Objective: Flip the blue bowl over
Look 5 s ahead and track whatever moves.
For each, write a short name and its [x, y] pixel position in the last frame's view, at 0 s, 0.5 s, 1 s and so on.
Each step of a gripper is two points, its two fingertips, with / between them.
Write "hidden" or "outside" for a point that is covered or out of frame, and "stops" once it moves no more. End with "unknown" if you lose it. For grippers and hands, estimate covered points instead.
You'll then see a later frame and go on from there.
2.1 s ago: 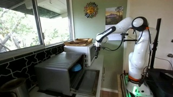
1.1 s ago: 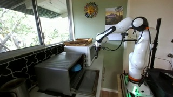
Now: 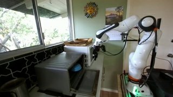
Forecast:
gripper: [95, 60]/[94, 58] [95, 61]/[93, 59] [92, 62]/[90, 59] [89, 65]/[86, 61] [86, 67]/[84, 61] [85, 70]/[82, 64] [83, 71]/[81, 64] [82, 71]/[80, 64] [81, 71]/[78, 64] [79, 70]/[77, 64] [79, 70]/[77, 64]

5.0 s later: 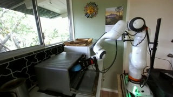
blue bowl: [76, 68] [76, 68] [76, 68] [76, 68] [76, 68] [76, 68] [76, 68] [77, 67] [78, 67] [79, 67] [80, 66]
gripper: [79, 70]/[77, 64] [79, 70]/[77, 64] [78, 70]/[77, 65] [78, 69]/[77, 65] [80, 70]/[78, 64] [80, 70]/[78, 64] [79, 69]/[78, 65] [80, 69]/[79, 65] [79, 66]/[79, 63] [80, 66]/[79, 63] [80, 62]/[80, 61]

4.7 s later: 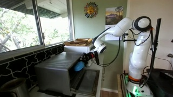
blue bowl: [79, 66] [81, 65] [85, 66] [88, 67] [88, 67] [88, 67] [87, 67] [85, 66] [83, 64] [81, 66] [80, 67]
gripper: [79, 63]/[79, 62] [81, 62]/[81, 61] [85, 64]/[85, 64] [89, 67]/[89, 67] [90, 67]/[90, 67] [89, 67]/[90, 67] [92, 68]/[92, 68] [90, 66]/[90, 67] [87, 65]/[87, 66] [85, 66]/[85, 67] [83, 68]/[84, 68]

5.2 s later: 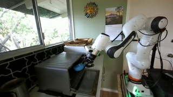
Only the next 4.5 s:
gripper: [83, 68]/[83, 69] [81, 68]/[82, 69] [80, 69]/[81, 69] [79, 68]/[82, 71] [78, 64]/[84, 71] [77, 63]/[84, 70] [78, 62]/[85, 69] [82, 59]/[89, 65] [87, 56]/[94, 61] [92, 53]/[97, 57]

